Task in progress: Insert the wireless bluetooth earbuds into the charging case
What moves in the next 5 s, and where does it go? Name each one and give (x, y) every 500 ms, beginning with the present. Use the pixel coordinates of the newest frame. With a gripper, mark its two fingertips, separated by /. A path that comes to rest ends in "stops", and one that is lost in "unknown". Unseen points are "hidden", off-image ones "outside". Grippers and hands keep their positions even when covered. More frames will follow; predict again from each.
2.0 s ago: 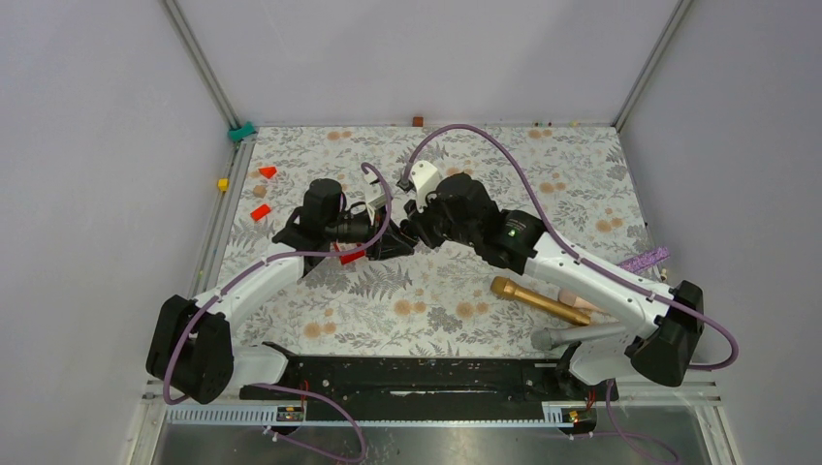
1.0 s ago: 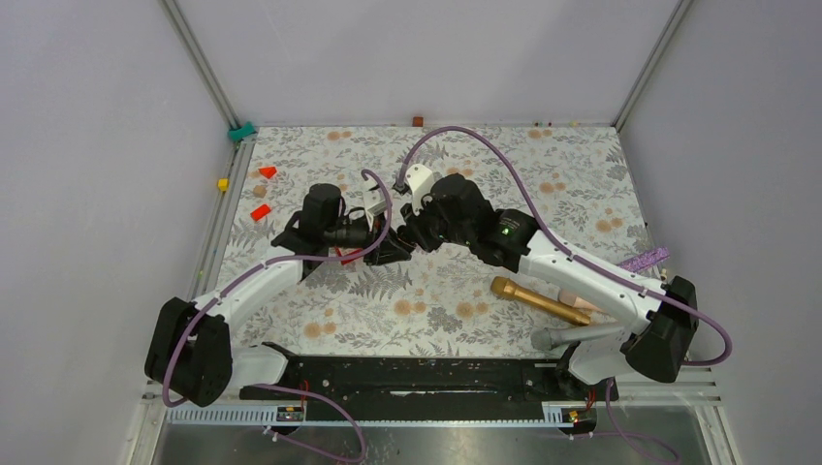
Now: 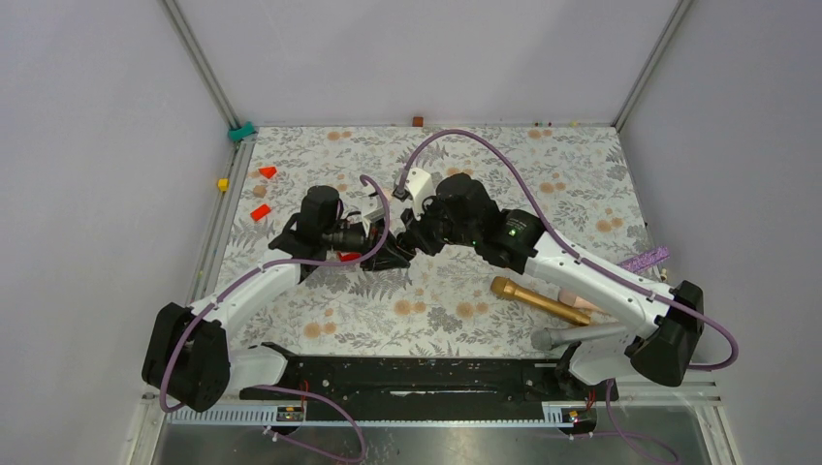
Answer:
black charging case: (403, 247) (403, 247) (402, 248) (402, 248) (401, 249) (400, 247) (399, 245) (399, 245) (382, 227) (347, 213) (329, 218)
black earbud: hidden hidden hidden hidden hidden hidden hidden (419, 286) hidden (365, 229) (365, 229)
robot's left gripper: (410, 256)/(411, 263) (410, 258)/(411, 265) (408, 257)/(409, 264) (407, 257)/(408, 264) (407, 258)/(407, 265) (407, 256)/(408, 263) (408, 252)/(409, 260) (409, 251)/(409, 259) (399, 242)/(400, 250) (349, 214)/(352, 223) (337, 232)/(339, 241)
robot's right gripper: (403, 237)/(406, 233) (402, 238)/(405, 234) (401, 238)/(404, 234) (401, 239)/(404, 235) (400, 241)/(403, 237) (401, 248)/(405, 243) (398, 250)/(403, 242) (395, 252)/(403, 239) (421, 253)/(429, 230) (409, 222)/(418, 208) (369, 219)/(378, 214)

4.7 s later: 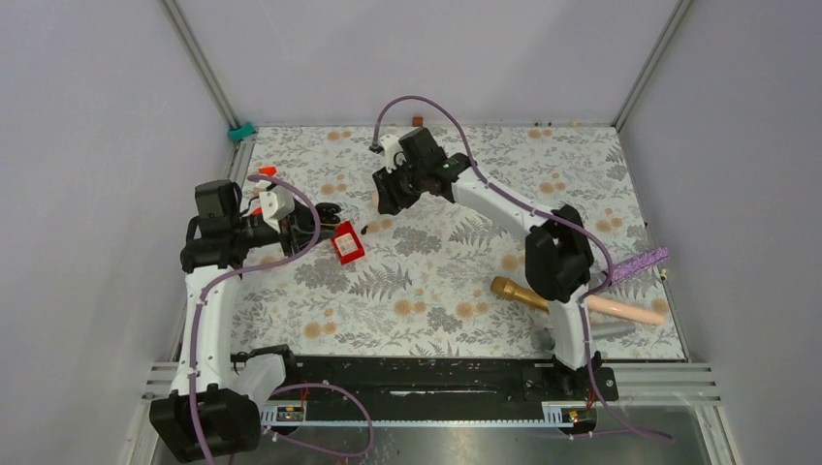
black charging case: (327, 212) (330, 224) (329, 226) (329, 227) (329, 229) (328, 230) (328, 231) (327, 230) (326, 226) (328, 226) (335, 231)
black earbud: (365, 229) (365, 229) (369, 224) (372, 220) (372, 219) (379, 226) (391, 240) (398, 253) (396, 259) stops
robot's left gripper: (335, 221)/(337, 230) (337, 233)/(339, 242) (336, 232)/(338, 241) (336, 233)/(338, 241) (337, 236)/(338, 244) (336, 238)/(338, 246) (336, 238)/(338, 246) (336, 242)/(337, 251) (336, 235)/(337, 243) (334, 232)/(335, 240) (340, 239)/(341, 247)
robot's right gripper: (380, 211)/(389, 203) (353, 223)/(363, 219) (350, 234)/(361, 233) (348, 216)/(359, 218) (355, 210)/(368, 212) (357, 213)/(370, 215) (365, 225)/(377, 228) (390, 253)/(404, 255) (394, 254)/(406, 255) (386, 270)/(399, 268) (389, 246)/(404, 243)

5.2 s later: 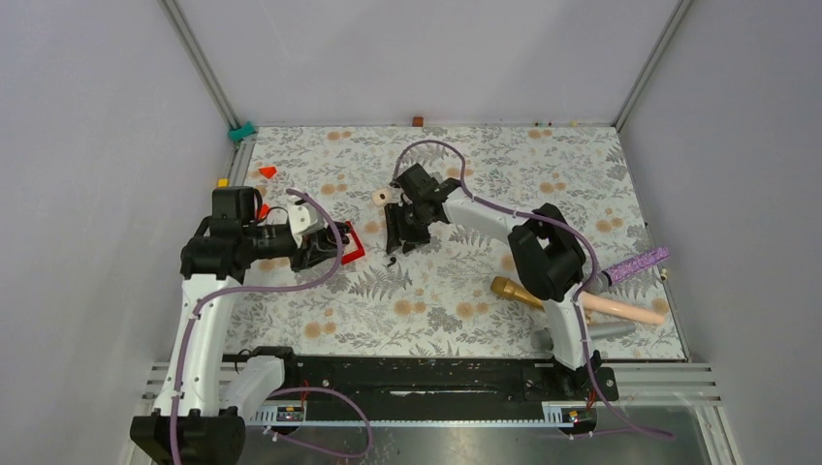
black earbud: (392, 262) (390, 263) (389, 263) (388, 263) (376, 268) (369, 271) (368, 271) (367, 272) (367, 274) (366, 275) (389, 257)
robot's right gripper: (388, 252)/(404, 251) (389, 259)/(403, 263) (387, 258)/(396, 264) (392, 256)/(397, 259) (392, 255)/(394, 256) (390, 243)/(394, 245) (363, 252)/(373, 249) (370, 270)/(381, 266) (365, 272)/(377, 268) (367, 274)/(371, 273) (383, 262)/(386, 260)

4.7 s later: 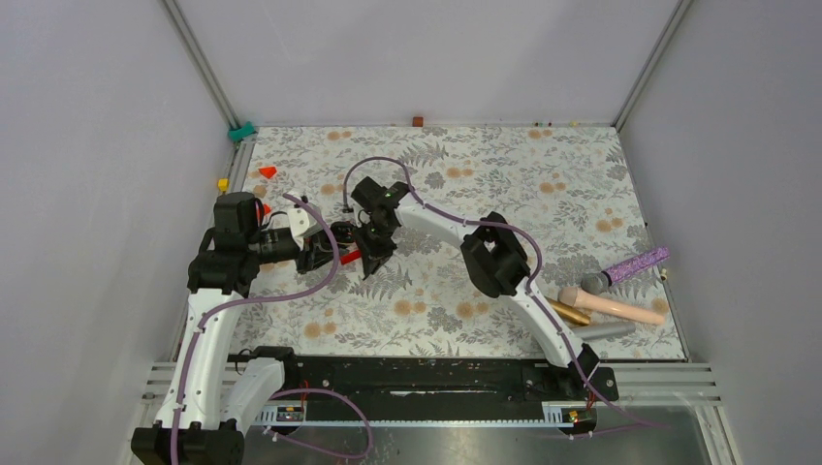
black earbud: (365, 275) (412, 241) hidden (427, 243) (427, 243) (426, 243) (426, 243) hidden hidden hidden hidden
robot's right gripper: (367, 274)/(371, 273) (414, 231)/(417, 229) (437, 228)/(441, 223) (435, 236)/(444, 226) (425, 222)/(434, 215) (420, 249)/(431, 241) (411, 240)/(433, 231) (405, 257)/(429, 255) (416, 263)/(438, 251) (405, 248)/(428, 240) (399, 256)/(419, 251)

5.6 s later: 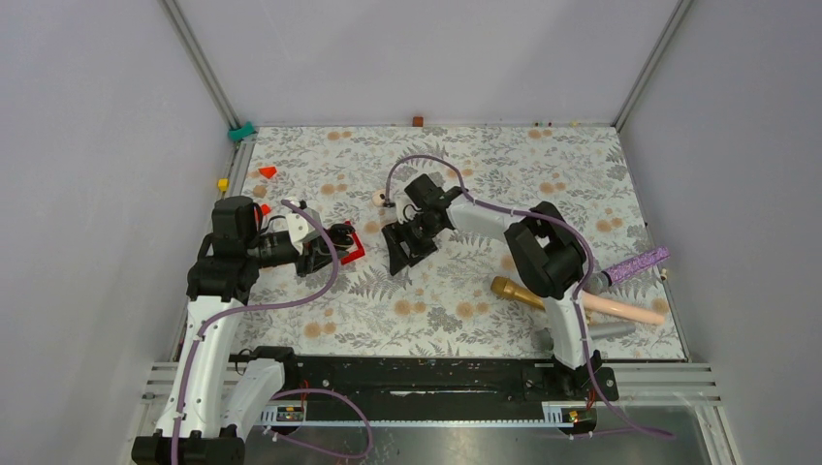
black earbud: hidden (405, 262) hidden hidden hidden hidden hidden (421, 249) (419, 252) (419, 253) hidden
robot's right gripper: (392, 273)/(410, 265) (412, 261)/(422, 236) (409, 277)/(410, 251) (401, 267)/(407, 245) (401, 272)/(406, 254) (406, 263)/(408, 256) (413, 250)/(416, 244) (420, 224)/(424, 220) (416, 226)/(424, 219) (410, 256)/(416, 237) (420, 259)/(427, 238)

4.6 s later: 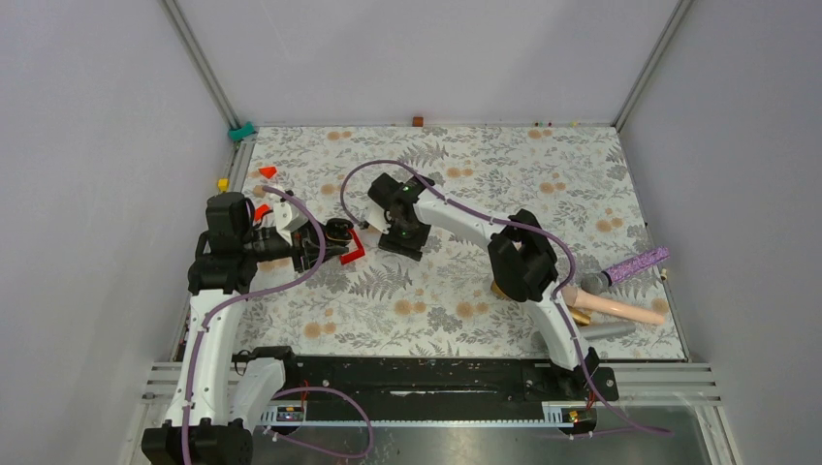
robot's right gripper: (418, 259)/(424, 240) (420, 259)/(427, 238) (419, 254)/(426, 232) (421, 250)/(428, 229) (419, 243)/(427, 222) (414, 237)/(413, 220) (413, 251)/(409, 235) (408, 249)/(404, 235) (416, 250)/(413, 235) (417, 248)/(416, 241) (415, 243)/(414, 239)

